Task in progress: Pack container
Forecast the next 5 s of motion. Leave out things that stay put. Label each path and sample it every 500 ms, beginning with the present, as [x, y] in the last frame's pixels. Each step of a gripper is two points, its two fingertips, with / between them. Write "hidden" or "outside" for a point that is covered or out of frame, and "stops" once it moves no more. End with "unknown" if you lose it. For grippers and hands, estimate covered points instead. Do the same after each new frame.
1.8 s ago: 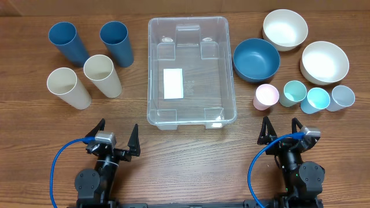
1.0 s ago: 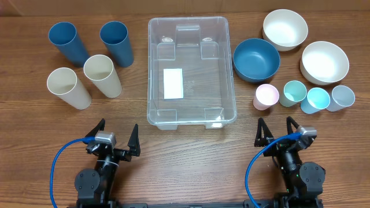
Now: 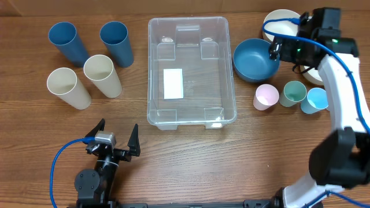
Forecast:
dark blue bowl: [256, 60] [256, 60] [254, 62] [244, 54] [220, 34] [192, 41] [186, 54] [186, 58] stops
white bowl: [285, 30] [285, 30] [285, 30] [285, 30] [285, 30] [285, 30] [285, 30] [285, 30] [285, 30] [283, 29] [273, 20]
robot's right gripper: [269, 51]/[296, 55] [262, 62]/[283, 68] [272, 67]/[273, 67] [279, 53]/[279, 53] [260, 30]/[260, 30] [212, 41]/[213, 41] [207, 52]/[208, 52] [206, 37]/[220, 36] [283, 27]/[293, 36] [273, 40]/[281, 50] [273, 51]/[274, 51]

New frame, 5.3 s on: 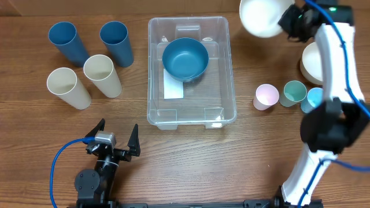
white bowl: [266, 13] [186, 33] [186, 51] [186, 56] stops
white bowl: [324, 63] [324, 63] [324, 63] [324, 63] [324, 60] [321, 42] [319, 25] [212, 27] [185, 50] [186, 54] [186, 54]
robot's right gripper: [284, 24]/[284, 24] [213, 35]/[213, 35] [203, 54]/[213, 53] [233, 30]/[249, 34] [344, 49]/[356, 59] [340, 77]/[342, 80] [332, 42]/[332, 42] [227, 37]/[227, 37] [206, 49]/[206, 49] [197, 57]/[219, 55] [232, 44]/[253, 49]

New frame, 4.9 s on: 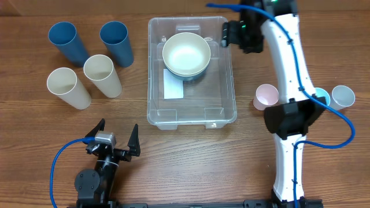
small pink cup: [266, 96] [266, 96] [266, 96] [264, 99] [270, 84] [217, 73] [194, 81] [188, 89] stops
robot's right gripper: [224, 46]/[245, 50] [273, 54]/[300, 63] [262, 93]/[285, 102] [263, 107]/[275, 115] [272, 107]/[272, 107] [229, 66]/[229, 66] [201, 88]/[201, 88] [199, 90]/[200, 90] [196, 83]/[202, 82] [306, 65]/[315, 72] [293, 94]/[302, 100]

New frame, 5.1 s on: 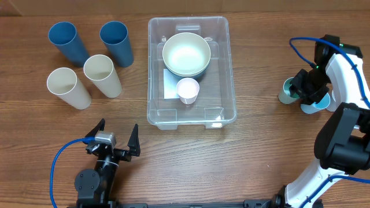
small green cup: [292, 91] [287, 79] [262, 61] [204, 76] [191, 83] [186, 89] stops
small light blue cup: [316, 101] [316, 101] [316, 101] [316, 101] [316, 101] [316, 101] [316, 101] [313, 101] [309, 103] [294, 85] [247, 56]
robot's right gripper: [292, 96]/[300, 103] [294, 99]/[294, 99] [261, 56]/[261, 56] [217, 80]/[217, 80] [202, 81]/[202, 81] [194, 90]/[213, 86] [271, 68]/[295, 77] [318, 95]/[336, 112] [309, 107]/[319, 119] [305, 109]/[305, 109] [251, 58]/[251, 58]

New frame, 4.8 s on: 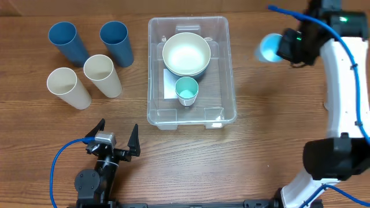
small light blue cup: [270, 49] [201, 72] [197, 77] [185, 87] stops
small grey cup: [340, 98] [340, 98] [340, 98] [340, 98] [340, 98] [340, 98] [340, 98] [340, 98] [339, 97] [337, 94] [347, 71]
robot's right gripper: [280, 55]/[280, 55] [213, 74]/[213, 74] [207, 79]/[207, 79] [195, 83]/[206, 80] [252, 56]/[266, 60] [348, 93]/[357, 105] [343, 94]/[351, 106] [347, 97]/[355, 110] [343, 108]/[343, 108] [341, 109]/[342, 109] [354, 82]/[354, 82]

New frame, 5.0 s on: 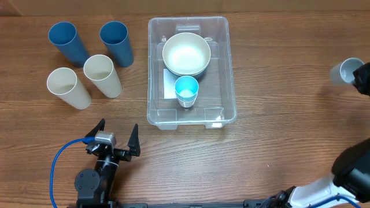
small grey cup: [347, 71] [276, 66] [214, 76] [193, 85] [187, 88] stops
robot's left gripper: [105, 120]/[136, 124] [105, 120]/[136, 124] [105, 120]/[136, 124] [105, 120]/[136, 124] [105, 120]/[136, 124] [105, 120]/[136, 124] [105, 120]/[135, 124] [100, 101]/[133, 106] [104, 68]/[135, 68] [105, 69]/[128, 68] [113, 72]/[113, 72]
robot's right gripper: [354, 82]/[354, 82] [298, 63]/[298, 63] [223, 80]/[223, 80] [205, 81]/[205, 81] [193, 83]/[213, 77] [303, 24]/[326, 43] [368, 34]/outside [365, 33]/outside stops

